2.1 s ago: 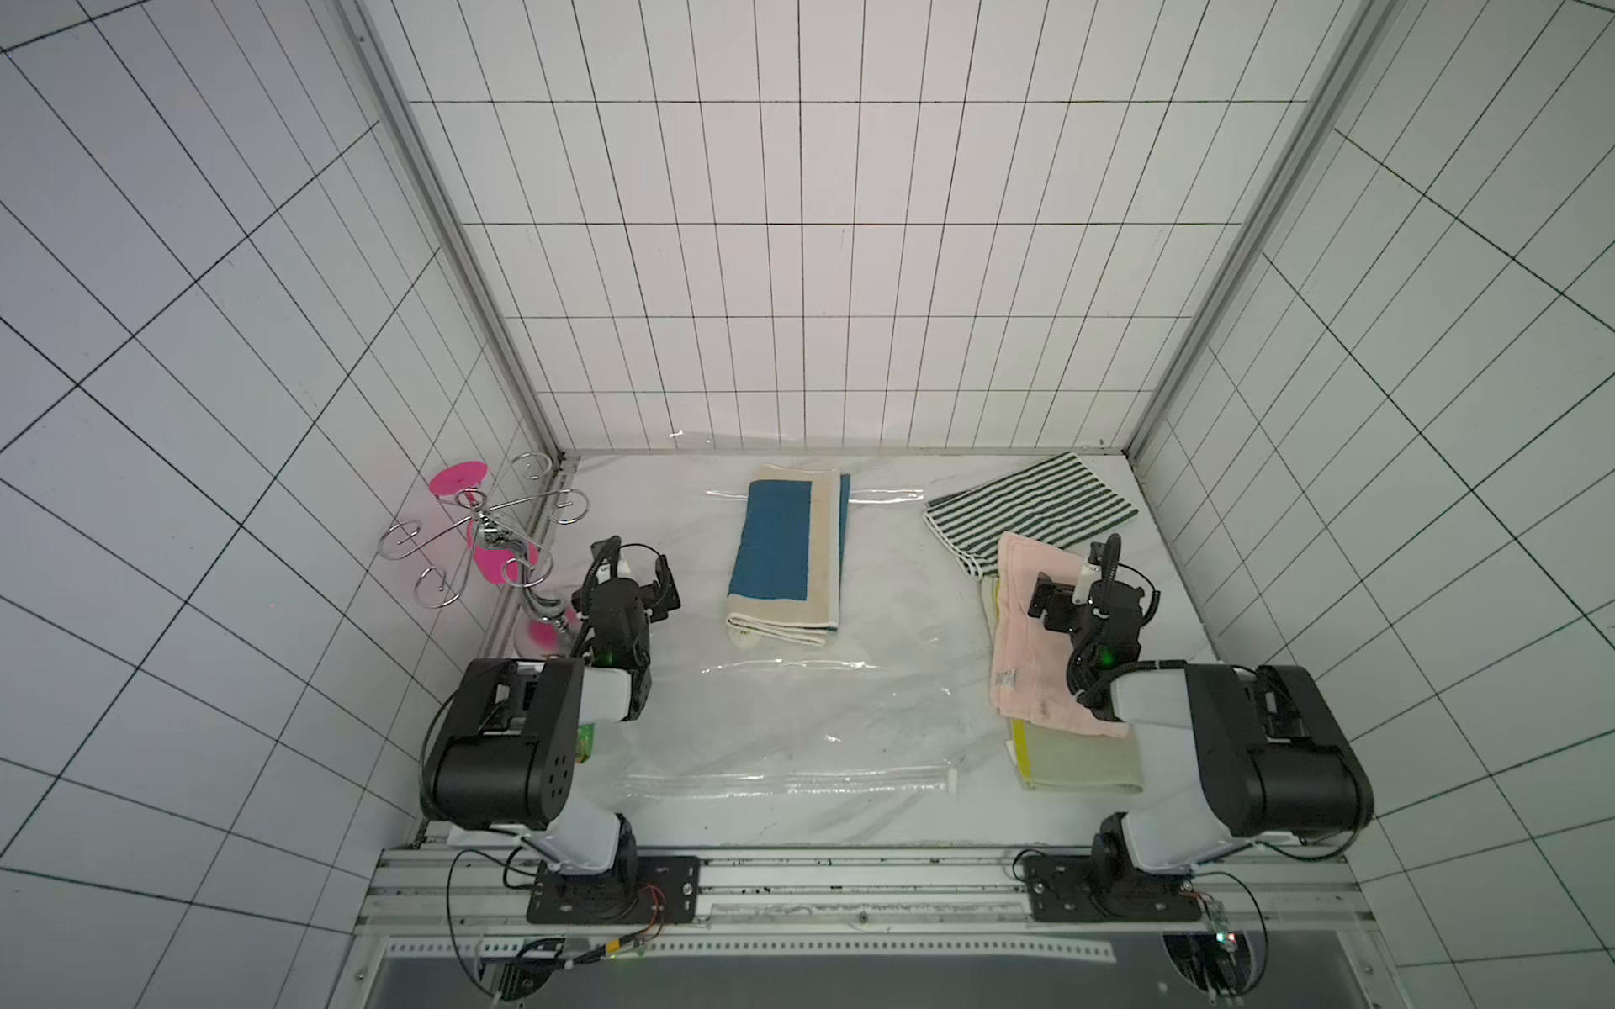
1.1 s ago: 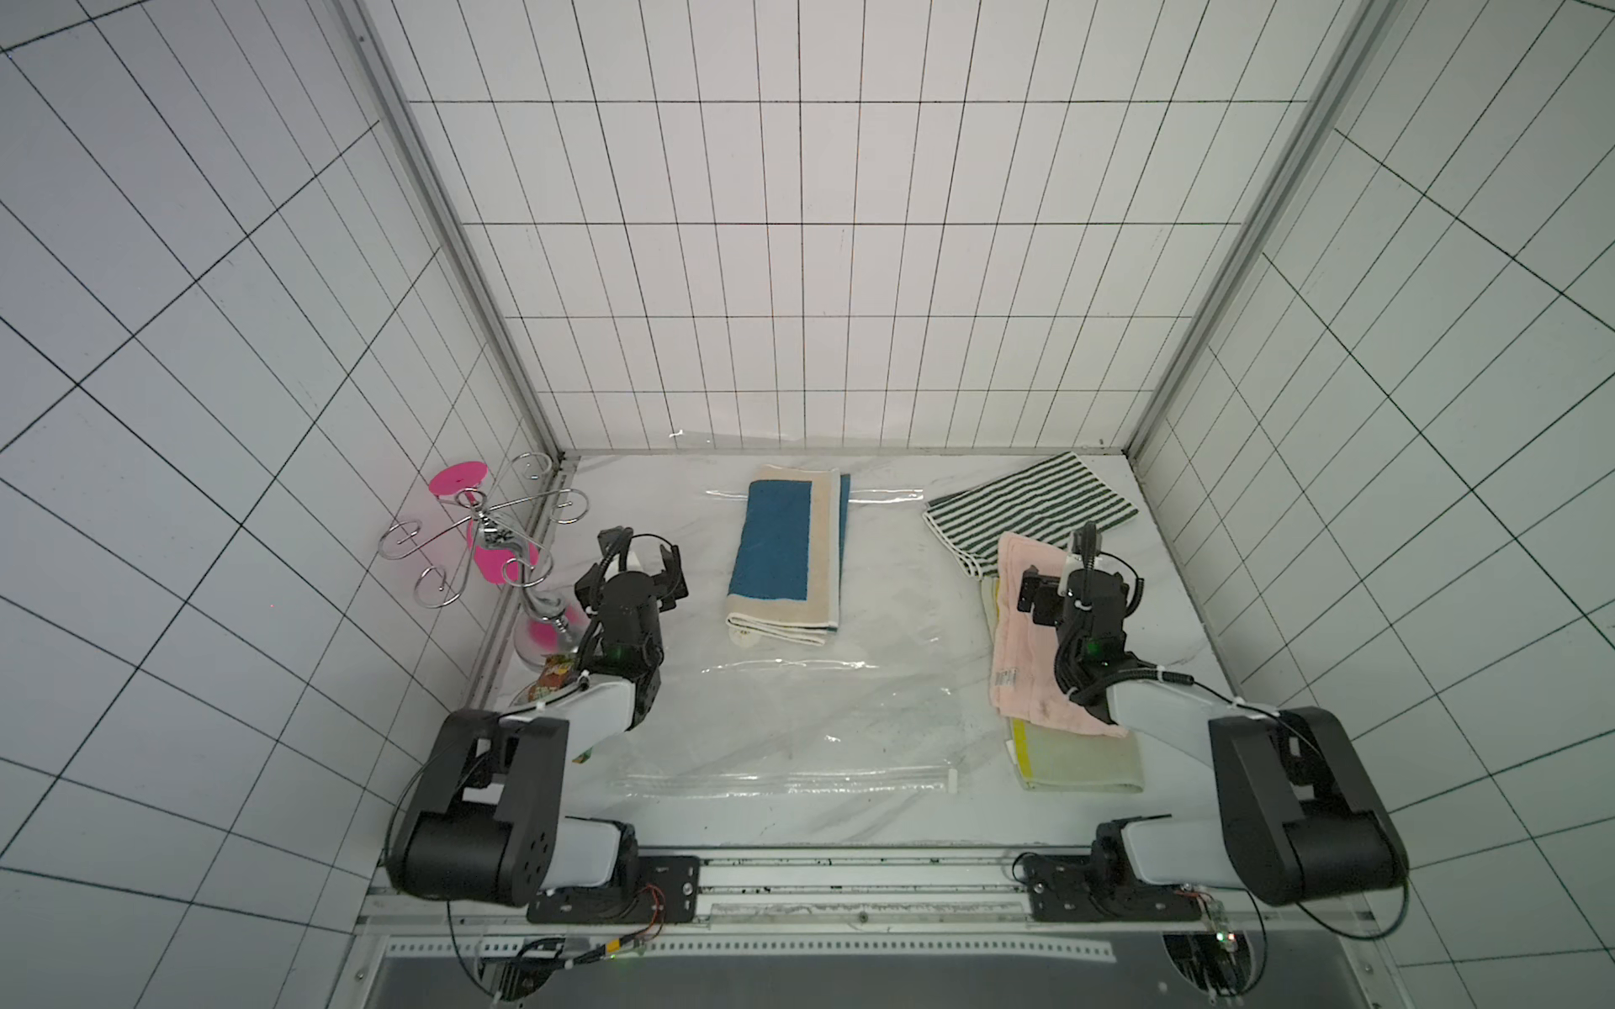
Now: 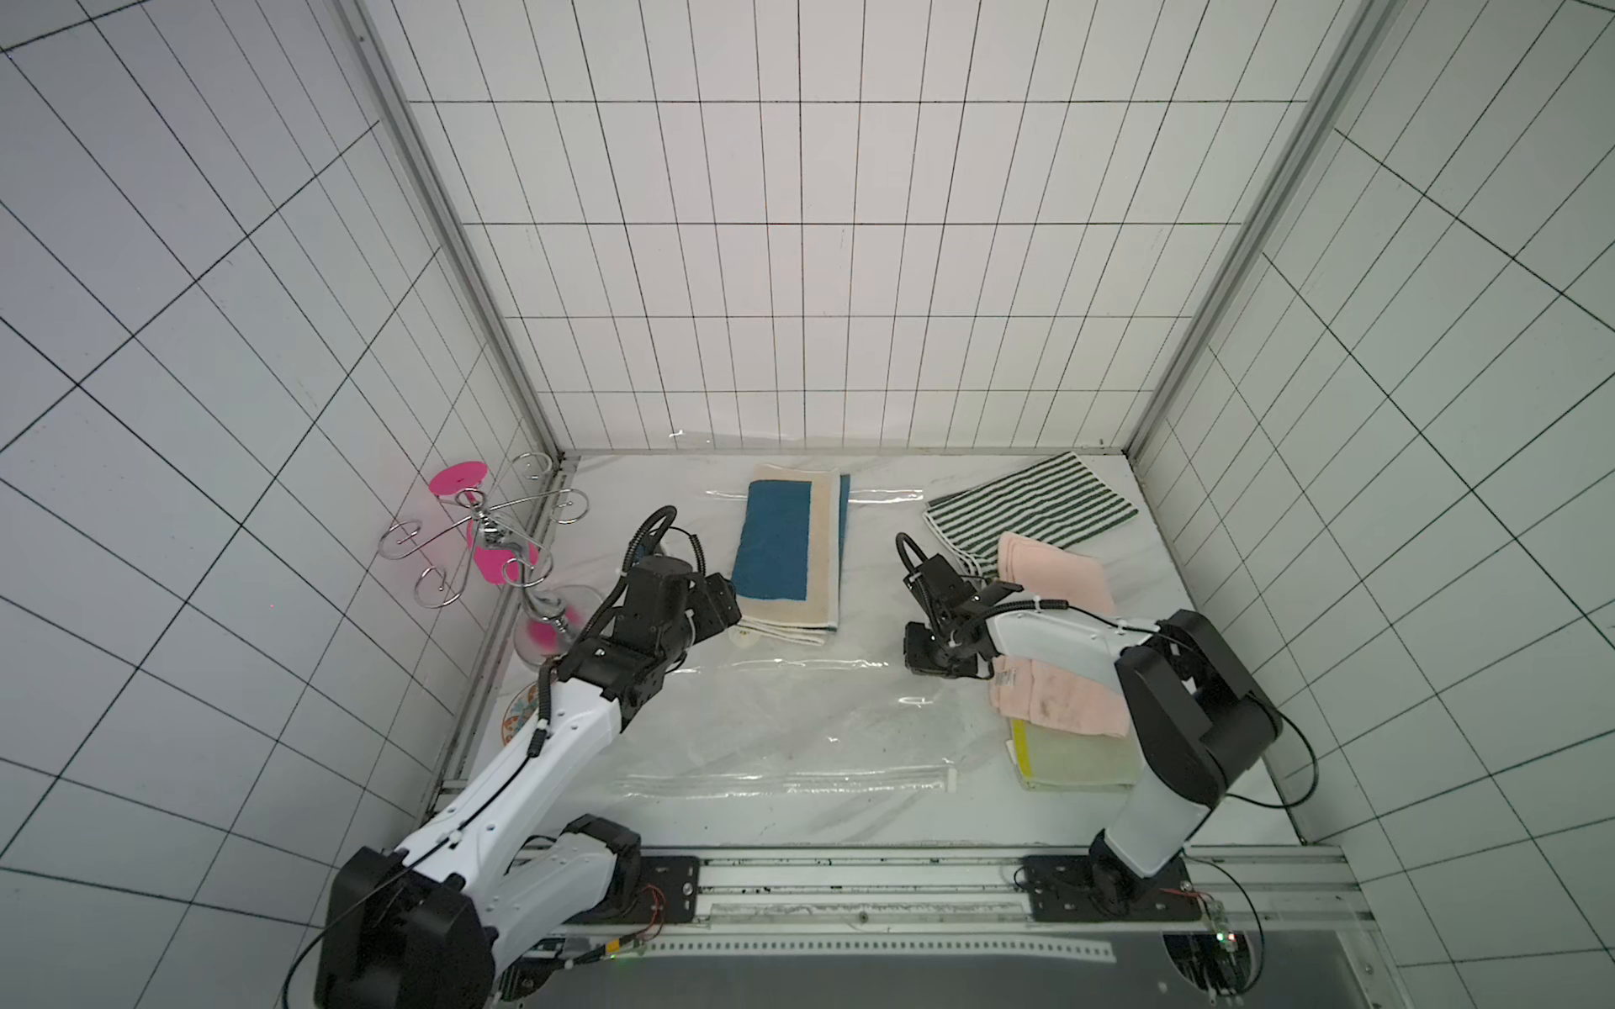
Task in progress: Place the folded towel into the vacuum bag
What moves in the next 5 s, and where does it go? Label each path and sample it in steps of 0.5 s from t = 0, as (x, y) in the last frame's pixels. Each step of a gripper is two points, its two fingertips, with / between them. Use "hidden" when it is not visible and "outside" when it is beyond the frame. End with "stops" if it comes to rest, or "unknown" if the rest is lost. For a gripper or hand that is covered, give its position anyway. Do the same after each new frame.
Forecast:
blue and beige towel: (790, 552) (800, 545) (800, 545) (799, 551) (802, 580) (820, 658) stops
robot's left gripper: (683, 610)/(731, 587) (706, 621)/(747, 599) (745, 614)/(776, 595) (769, 604)/(769, 604) (803, 634)/(804, 633) (788, 720)/(819, 707) (752, 665)/(779, 648) (778, 676)/(792, 668) (784, 675)/(796, 670) (782, 681)/(795, 675) (787, 665)/(792, 662)
robot's right gripper: (914, 664)/(927, 666) (940, 619)/(962, 625) (883, 608)/(914, 613) (893, 647)/(924, 655) (887, 643)/(916, 653) (871, 603)/(911, 612) (852, 640)/(884, 645) (849, 641)/(854, 642) (825, 642)/(829, 642) (821, 642)/(827, 643) (849, 625)/(888, 629)

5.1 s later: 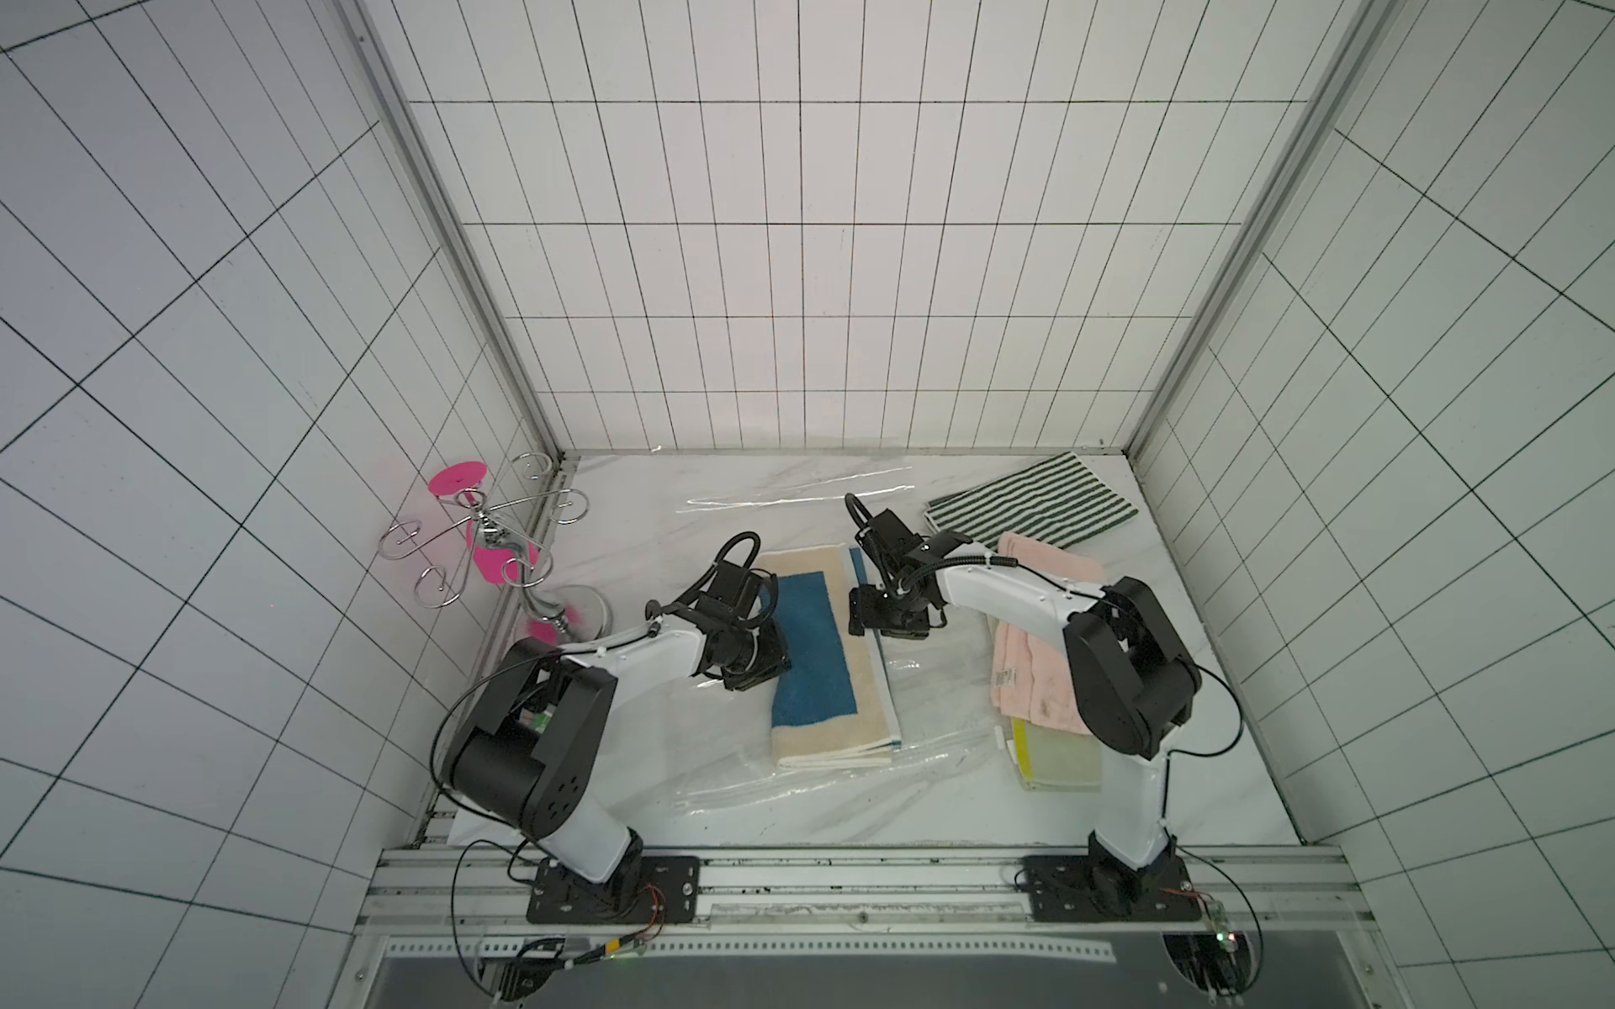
blue and beige towel: (828, 658) (830, 664) (826, 672) (830, 675) (885, 657) (1068, 602) (1080, 648) (1091, 641) stops
robot's left gripper: (786, 669)/(790, 667) (797, 670)/(801, 668) (798, 667)/(803, 664) (808, 670)/(813, 666) (786, 624)/(810, 609) (797, 667)/(829, 664) (797, 686)/(831, 686) (795, 692)/(836, 705) (826, 734)/(856, 790) (829, 718)/(851, 772) (836, 712)/(852, 751)
robot's right gripper: (850, 632)/(890, 635) (851, 640)/(855, 641) (815, 644)/(840, 643) (805, 654)/(829, 655) (872, 623)/(877, 622) (1097, 591)/(1103, 594) (1071, 618)/(1123, 639) (1051, 619)/(1120, 633) (978, 685)/(1028, 706) stops

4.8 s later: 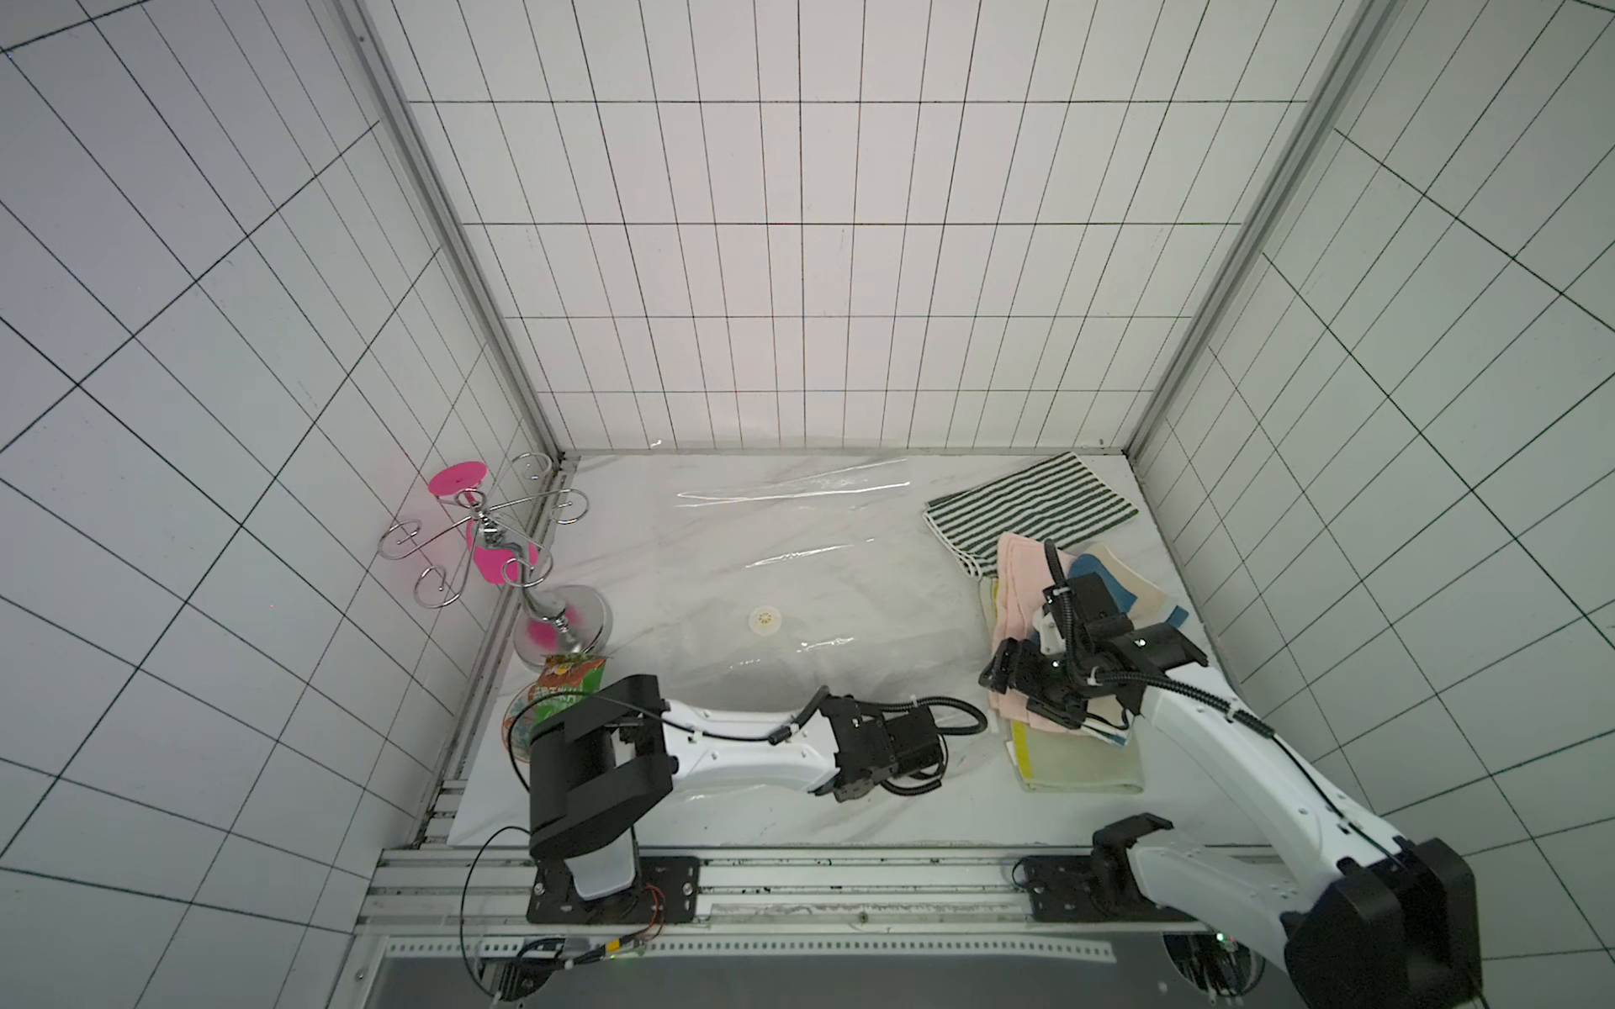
clear plastic vacuum bag: (807, 626) (800, 603) (795, 585) (793, 575) (792, 566) (792, 560) (792, 560) (796, 564) (802, 570) (802, 576) (807, 586)
robot's left gripper: (833, 713)/(851, 759) (830, 709)/(843, 733) (835, 708)/(837, 712) (832, 698)/(832, 699) (847, 640)/(848, 640) (850, 624)/(851, 624) (839, 611)/(840, 612) (838, 607)/(839, 607) (809, 554)/(818, 558) (789, 628)/(845, 662) (782, 645)/(828, 669)
robot's right gripper: (981, 680)/(1027, 705) (979, 681)/(1022, 705) (974, 677)/(1016, 701) (964, 678)/(1003, 701) (931, 688)/(950, 705) (885, 640)/(915, 666) (859, 600)/(900, 630) (855, 616)/(891, 641) (888, 658)/(889, 659) (863, 640)/(864, 641) (863, 638)/(863, 639)

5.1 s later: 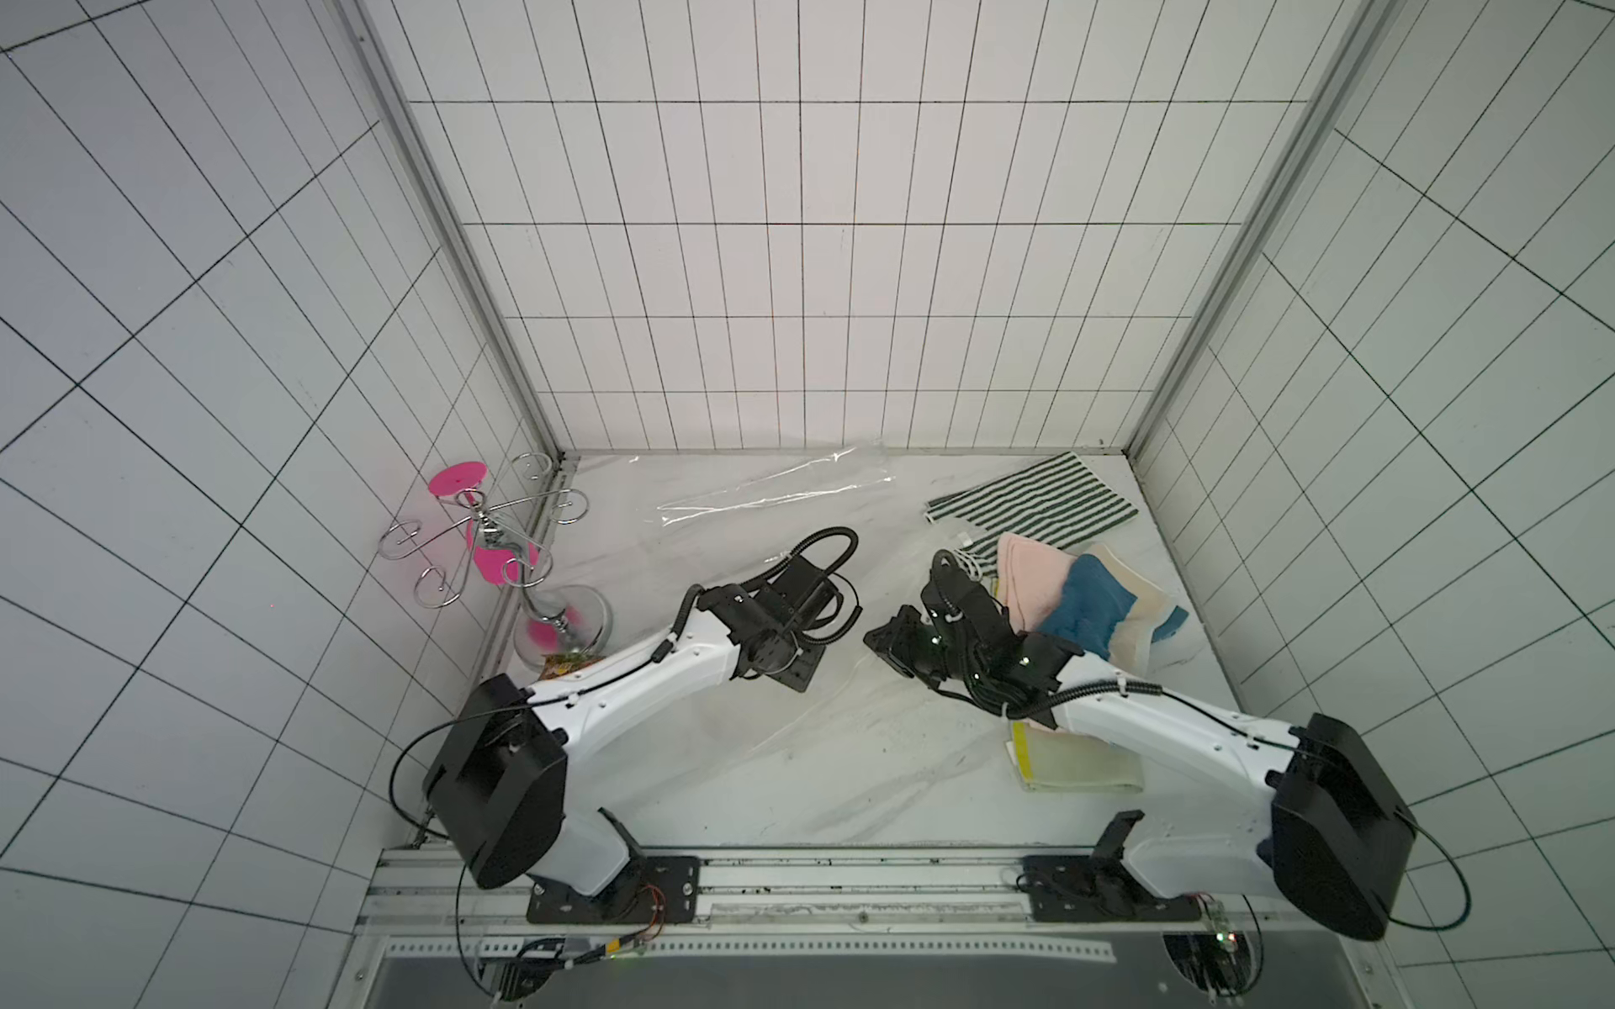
blue and beige towel: (1098, 636) (1098, 636) (1097, 638) (1094, 644) (1090, 649) (1089, 651) (1088, 652) (1089, 654) (1058, 654) (1004, 652) (999, 652)
robot's left gripper: (771, 648)/(805, 665) (749, 564)/(750, 564) (753, 579)/(754, 579) (763, 580)/(763, 580) (793, 615)/(794, 616) (783, 647)/(786, 648) (779, 644)/(785, 647) (779, 649)/(789, 653) (772, 646)/(803, 656) (772, 629)/(800, 635) (784, 672)/(790, 673)
robot's right gripper: (866, 640)/(867, 640) (892, 689)/(893, 690) (880, 682)/(909, 697) (1007, 639)/(1050, 659) (1037, 607)/(1075, 620) (1049, 622)/(1067, 631) (1049, 616)/(1076, 629) (1063, 635)/(1068, 638) (1032, 606)/(1037, 607) (967, 653)/(971, 653) (995, 615)/(1035, 630)

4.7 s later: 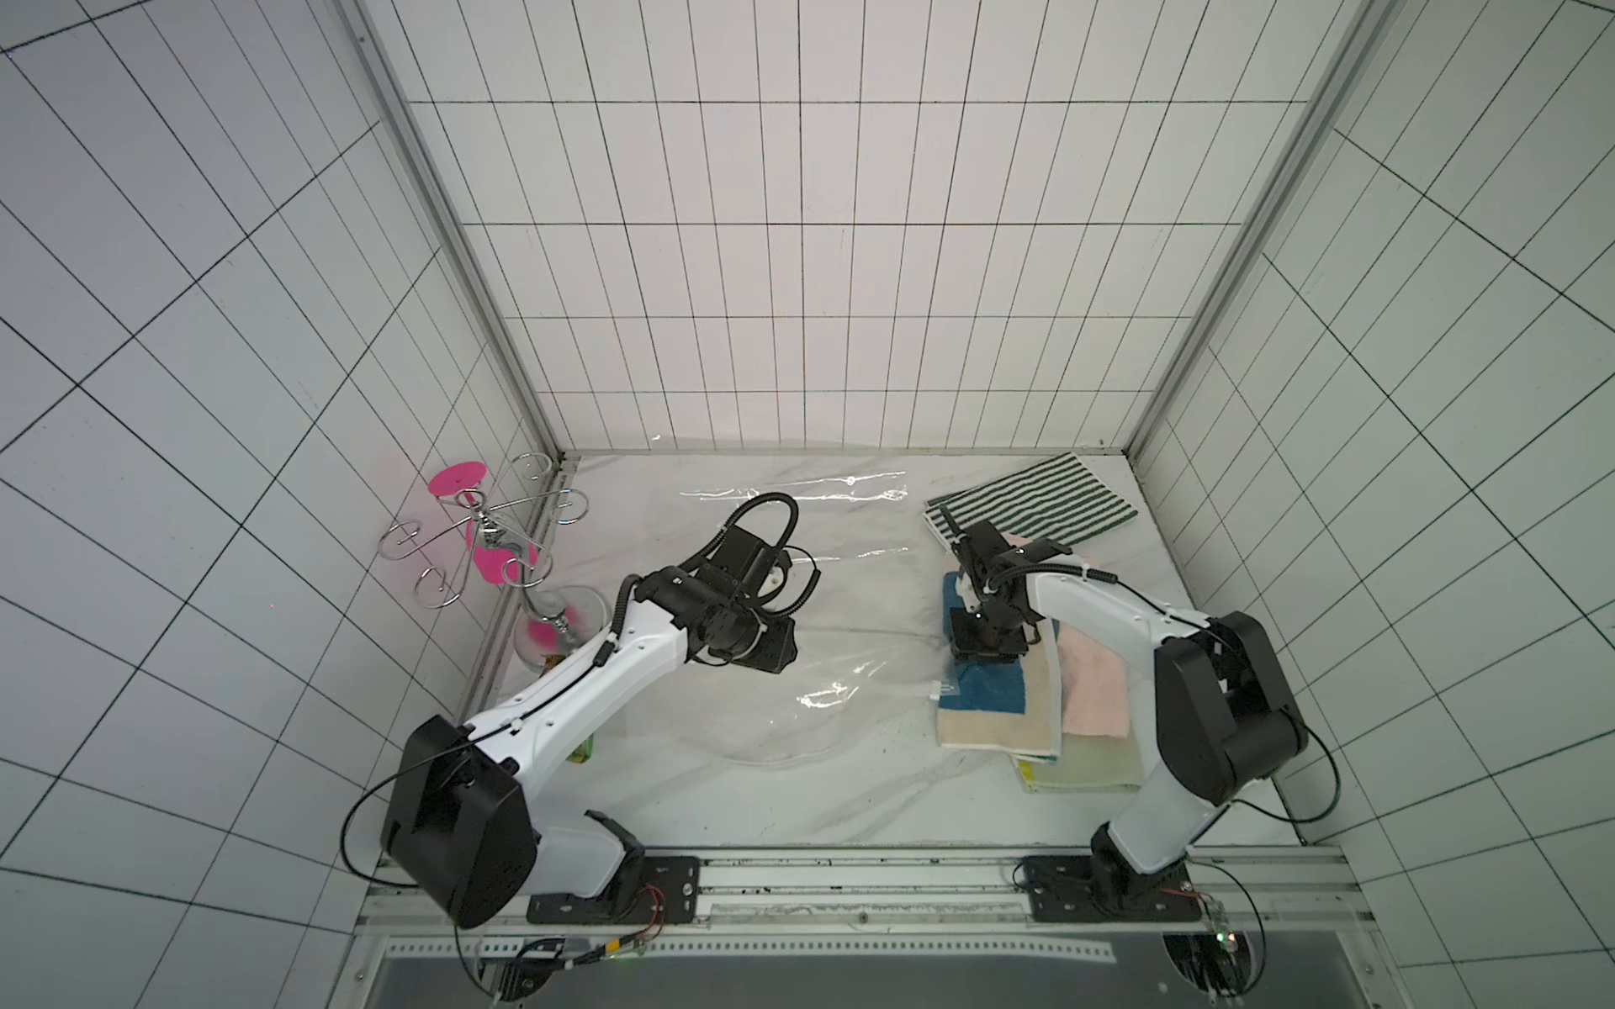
blue and beige towel: (999, 653) (999, 651) (1017, 661) (1035, 671) (1049, 679) (1045, 682) (1041, 685) (1040, 688) (1040, 689) (1050, 661) (981, 668)
robot's left gripper: (776, 653)/(795, 657) (787, 671)/(789, 672) (787, 670)/(788, 670) (789, 667)/(790, 667) (786, 658)/(787, 658) (786, 658)/(787, 658) (785, 658)/(786, 659) (784, 655)/(785, 655) (783, 654)/(784, 654) (790, 608)/(791, 609) (822, 576)/(822, 576)
robot's right gripper: (952, 660)/(979, 661) (1034, 629)/(1077, 656) (1028, 630)/(1037, 638) (1114, 632)/(1118, 633) (1063, 628)/(1069, 627) (993, 637)/(1038, 640) (1001, 646)/(1041, 649) (1020, 644)/(1043, 646) (1028, 649)/(1034, 649) (1056, 622)/(1062, 622) (999, 596)/(1005, 595)

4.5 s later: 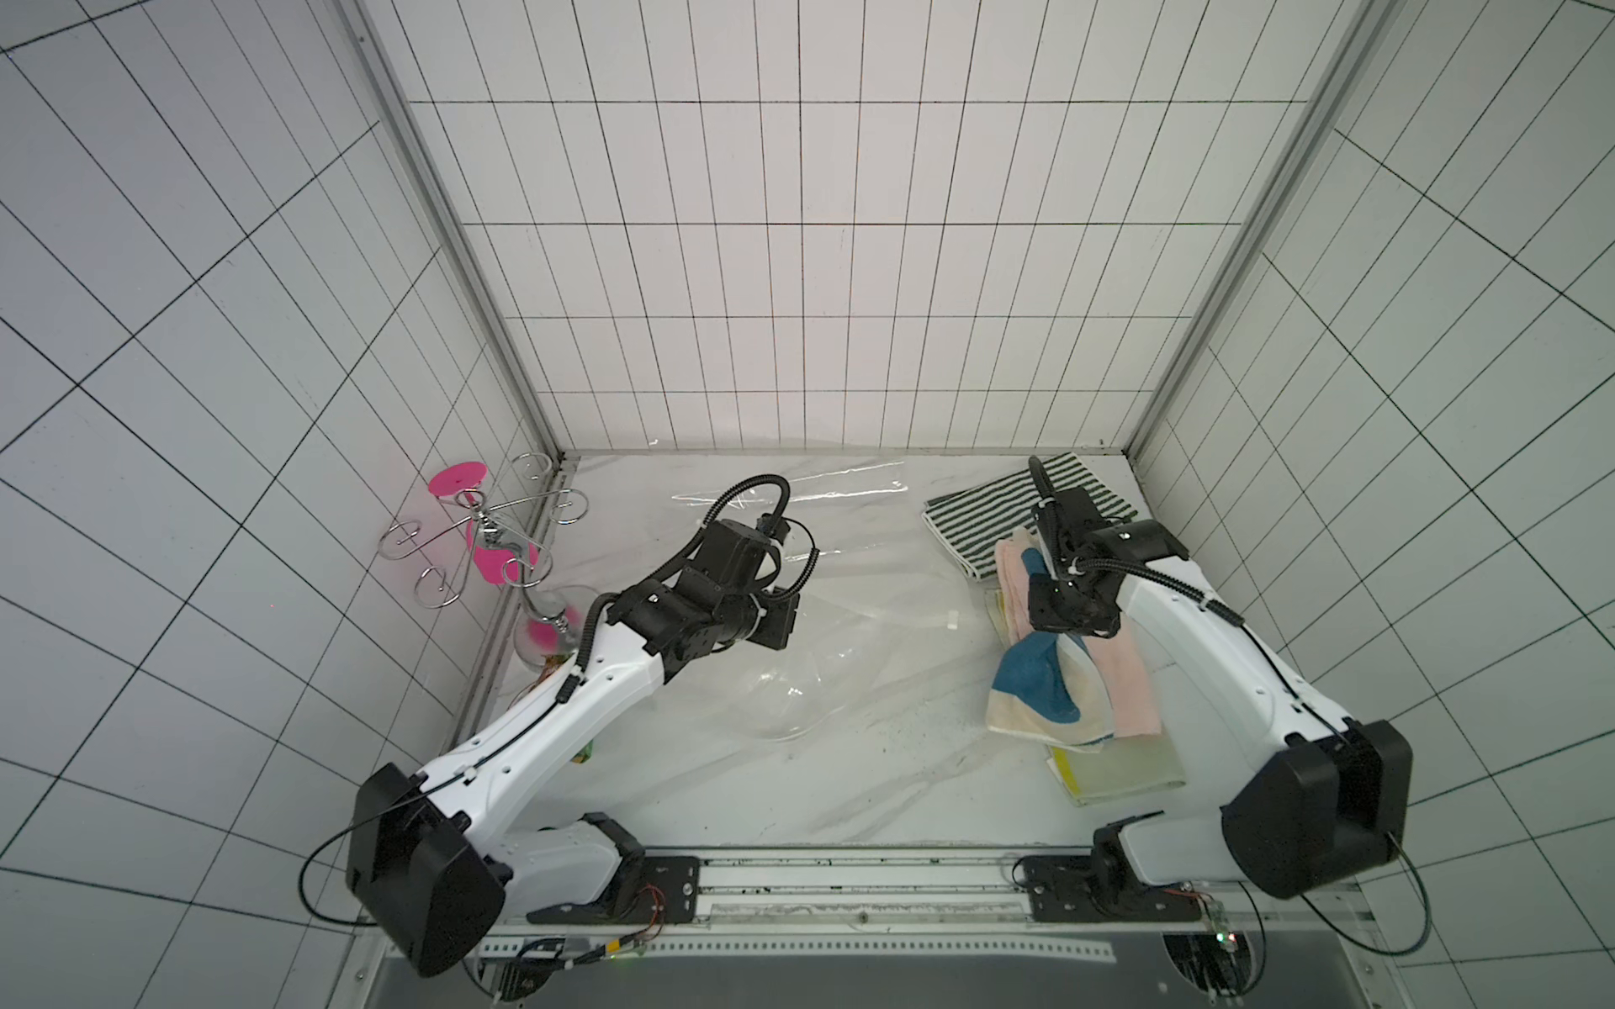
blue and beige towel: (1050, 661) (981, 668) (912, 674) (843, 681) (859, 689) (880, 695) (879, 702) stops
robot's left gripper: (790, 608)/(791, 609) (822, 576)/(822, 576) (823, 546)/(823, 546) (839, 567)/(840, 568) (839, 608)/(839, 608) (839, 606)/(839, 607) (813, 612)/(814, 612) (818, 601)/(819, 601) stops
robot's right gripper: (1056, 622)/(1062, 622) (999, 596)/(1005, 595) (876, 676)/(881, 675) (836, 632)/(840, 632) (865, 619)/(869, 618) (846, 640)/(850, 637) (824, 674)/(866, 650) (845, 673)/(898, 653) (851, 704)/(907, 682) (893, 719)/(927, 713) (958, 698)/(961, 697)

